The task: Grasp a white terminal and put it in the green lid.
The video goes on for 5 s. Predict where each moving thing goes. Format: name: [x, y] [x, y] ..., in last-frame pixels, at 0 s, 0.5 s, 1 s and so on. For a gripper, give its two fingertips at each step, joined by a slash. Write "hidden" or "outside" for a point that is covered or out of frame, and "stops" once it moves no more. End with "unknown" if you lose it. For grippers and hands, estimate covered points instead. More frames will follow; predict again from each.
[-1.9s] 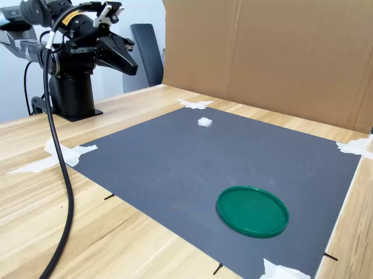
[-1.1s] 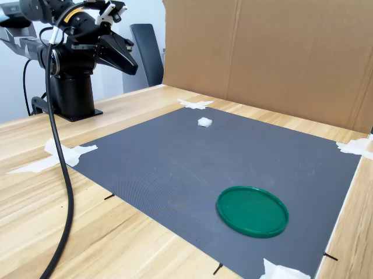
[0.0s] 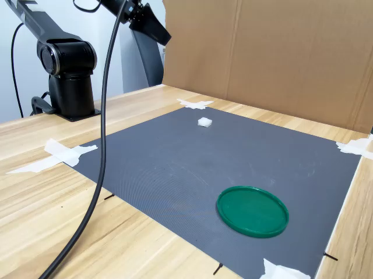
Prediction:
black robot gripper: [168, 41]/[166, 41] [175, 62]/[173, 61] [184, 72]/[173, 67] [196, 88]/[181, 81] [206, 99]/[189, 93] [224, 94]/[207, 87] [225, 105]/[212, 101] [210, 85]/[204, 84] [199, 103]/[182, 95] [206, 108]/[187, 101] [213, 113]/[193, 107]

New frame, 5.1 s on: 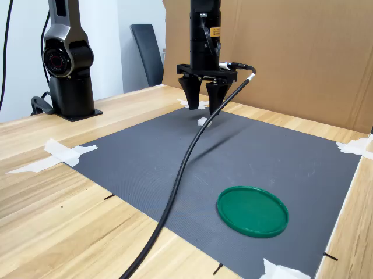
white terminal block: [205, 122] [205, 122] [205, 122] [211, 115] [221, 102] [241, 120] [252, 175] [248, 201] stops
black robot gripper: [214, 115]/[194, 109] [213, 121]/[193, 114] [211, 127]/[193, 119] [213, 121]/[200, 115] [219, 109]/[212, 105] [232, 128]/[228, 122] [242, 185]/[242, 177] [239, 212]/[240, 201] [252, 194]/[253, 177] [253, 93]/[253, 86] [203, 46]/[203, 44]

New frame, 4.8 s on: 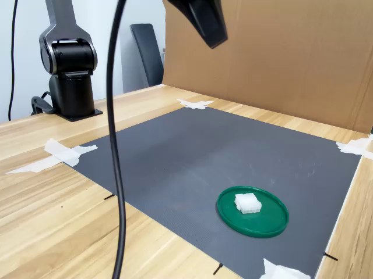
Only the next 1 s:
black robot gripper: [219, 44]/[219, 42] [178, 49]/[179, 47] [138, 54]/[139, 53]

